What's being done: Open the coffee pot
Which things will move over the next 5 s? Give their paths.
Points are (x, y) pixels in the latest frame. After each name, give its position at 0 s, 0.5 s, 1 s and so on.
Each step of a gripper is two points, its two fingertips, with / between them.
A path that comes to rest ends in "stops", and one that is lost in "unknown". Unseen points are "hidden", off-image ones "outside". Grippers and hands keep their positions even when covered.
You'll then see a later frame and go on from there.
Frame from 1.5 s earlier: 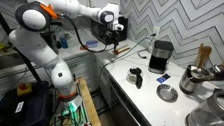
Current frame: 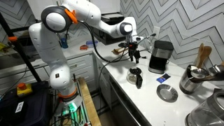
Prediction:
gripper: (138, 63)/(133, 61) (138, 66)/(134, 64) (137, 68)/(134, 66) (138, 69)/(134, 67) (138, 70)/(134, 68) (138, 71)/(134, 69) (138, 71)/(134, 69) (138, 72)/(134, 69) (139, 72)/(135, 70) (139, 72)/(135, 70) (141, 71)/(137, 70)

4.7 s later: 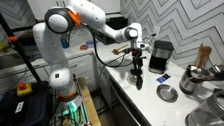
gripper: (140, 72)/(136, 70) (142, 71)/(138, 69) (143, 69)/(139, 68) (144, 69)/(139, 68) (145, 69)/(140, 68) (146, 70)/(141, 69) (146, 71)/(142, 70) (146, 71)/(143, 70) (145, 64)/(142, 63) (140, 59)/(138, 56) (140, 58)/(138, 54)

